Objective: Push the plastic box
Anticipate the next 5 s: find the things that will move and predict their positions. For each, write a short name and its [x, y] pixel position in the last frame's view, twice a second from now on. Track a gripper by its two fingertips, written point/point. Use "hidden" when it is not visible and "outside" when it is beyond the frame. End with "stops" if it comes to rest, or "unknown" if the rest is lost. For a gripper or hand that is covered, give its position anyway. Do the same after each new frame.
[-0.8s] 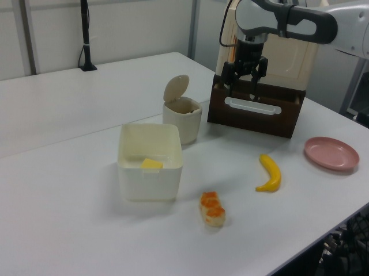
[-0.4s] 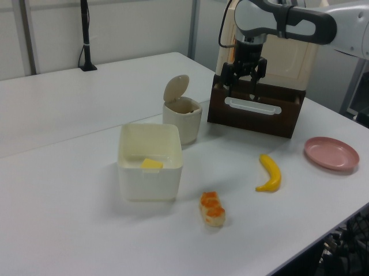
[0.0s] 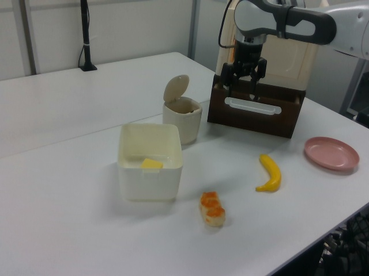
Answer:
white plastic box: [150, 162] [150, 162] [150, 162] [150, 162] [150, 162] [150, 162] [147, 162] [135, 162] [125, 162] stops
yellow block: [152, 166] [152, 166] [152, 166] [152, 166] [152, 166] [152, 166] [149, 166] [138, 167] [129, 167] stops
gripper: [251, 91]/[229, 96] [251, 91]/[229, 96] [250, 92]/[229, 97] [237, 101]/[231, 111] [211, 121]/[216, 133] [193, 140]/[199, 154] [180, 144]/[183, 160] [166, 150]/[166, 168] [174, 128]/[173, 145] [235, 93]/[217, 103] [253, 87]/[231, 91]

